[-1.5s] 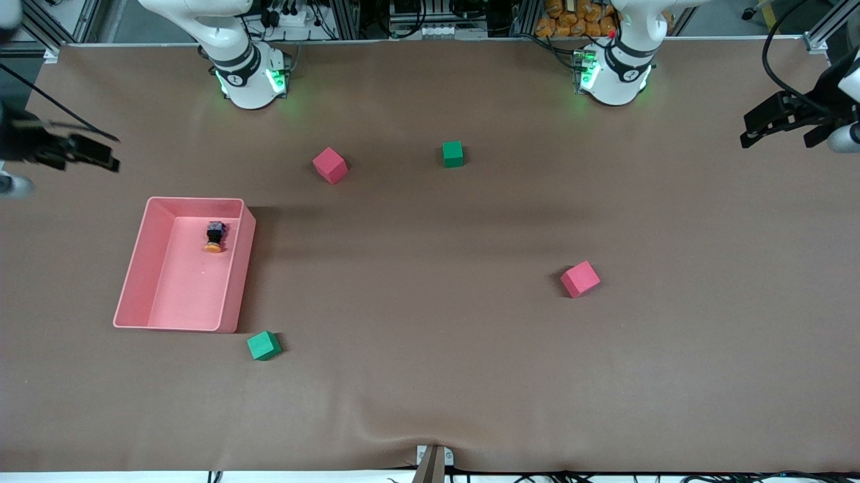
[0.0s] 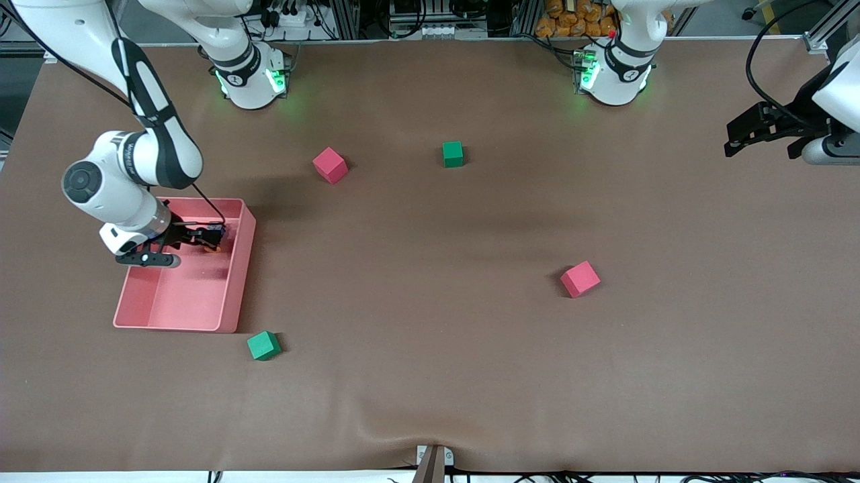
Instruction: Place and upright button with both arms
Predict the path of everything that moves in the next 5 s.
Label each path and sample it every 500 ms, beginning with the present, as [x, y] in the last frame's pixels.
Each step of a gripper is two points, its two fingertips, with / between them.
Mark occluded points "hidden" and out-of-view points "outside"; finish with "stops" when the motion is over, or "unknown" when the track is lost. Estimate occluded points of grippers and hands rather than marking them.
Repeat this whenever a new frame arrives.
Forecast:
black push button with orange cap: [215, 236] [215, 236] [215, 236] [215, 236] [216, 236] [212, 237] [190, 237] [178, 232] [271, 233] hidden [450, 249]
robot's left gripper: [729, 153]/[788, 153] [728, 151]/[787, 153] [726, 150]/[786, 152] [725, 150]/[785, 152] [725, 150]/[785, 152] [724, 150]/[784, 152] [725, 150]/[785, 152] [725, 150]/[785, 152] [729, 149]/[789, 150] [737, 143]/[800, 144] [738, 138]/[800, 139]
robot's right gripper: [178, 246]/[212, 247] [191, 238]/[223, 239] [195, 232]/[227, 234] [196, 234]/[228, 234] [201, 237]/[229, 236] [209, 242]/[223, 241] [175, 244]/[191, 239] [160, 245]/[178, 238] [284, 241]/[302, 237] [401, 254]/[417, 255] [440, 254]/[455, 254]

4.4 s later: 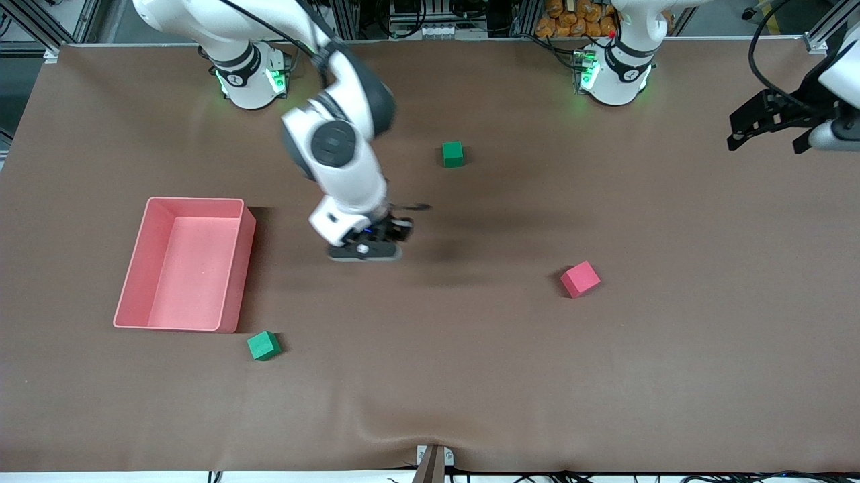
robot's left gripper: [732, 146]/[794, 148] [738, 138]/[801, 139] [737, 142]/[798, 143] [722, 147]/[781, 150] [611, 183]/[659, 191] [507, 209]/[548, 216] [445, 240]/[482, 240] [442, 251]/[476, 250] [445, 253]/[476, 248] [443, 250]/[469, 245] [444, 248]/[464, 244]
robot's right gripper: [379, 246]/[396, 246] [438, 256]/[453, 257] [443, 246]/[464, 246] [435, 254]/[471, 253] [369, 279]/[412, 281] [251, 248]/[302, 244] [116, 211]/[170, 200] [36, 181]/[93, 171] [13, 169]/[72, 158] [26, 160]/[84, 150] [29, 160]/[88, 150]

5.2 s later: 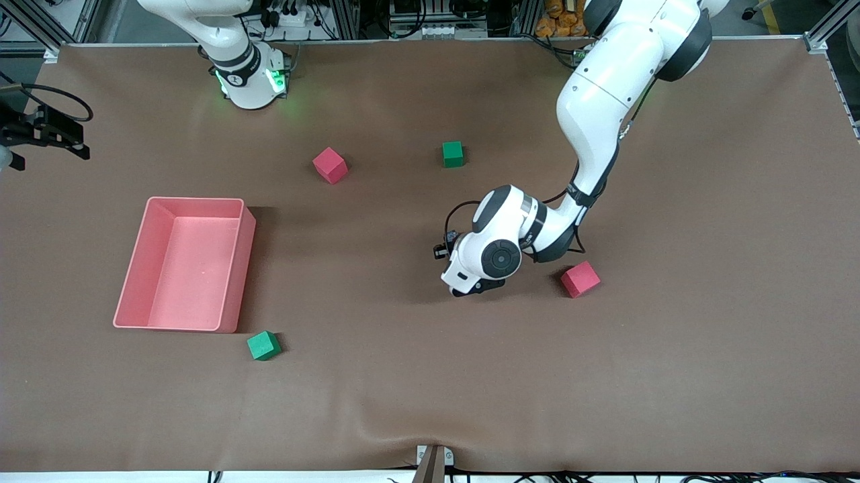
black push button with orange cap: hidden hidden hidden [433, 248] [396, 219] stops
robot's left gripper: [444, 247]/[460, 243] [444, 248]/[458, 244] [430, 253]/[445, 247] [414, 249]/[429, 243] [383, 223]/[398, 218] [396, 221]/[411, 217] [393, 225]/[407, 223] [394, 226]/[408, 224] [389, 222]/[412, 218] [375, 187]/[408, 177] [384, 173]/[422, 156]
robot's right gripper: [26, 164]/[86, 154] [43, 165]/[101, 159] [60, 166]/[114, 158] [60, 165]/[114, 157] [63, 161]/[116, 154] [62, 165]/[115, 157] [62, 164]/[115, 157] [49, 161]/[105, 156] stops

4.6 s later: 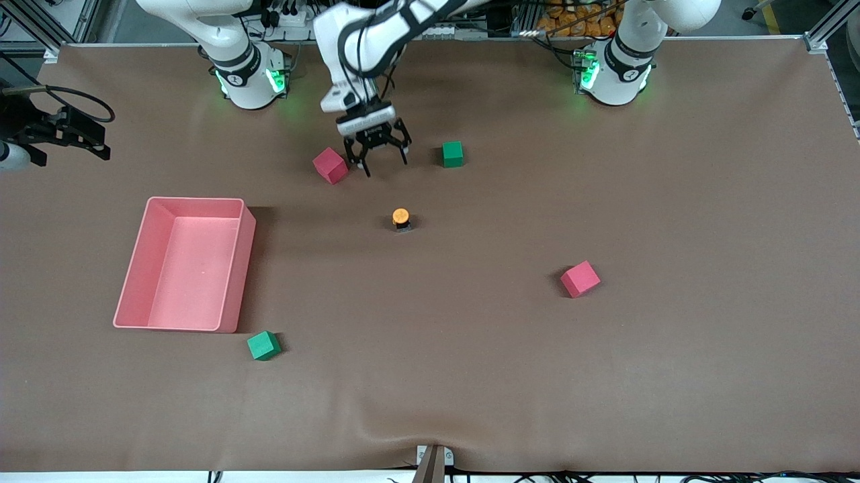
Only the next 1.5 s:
robot's left gripper: [370, 174]/[404, 163] [405, 183]/[446, 165] [587, 238]/[638, 216] [708, 234]/[764, 219]

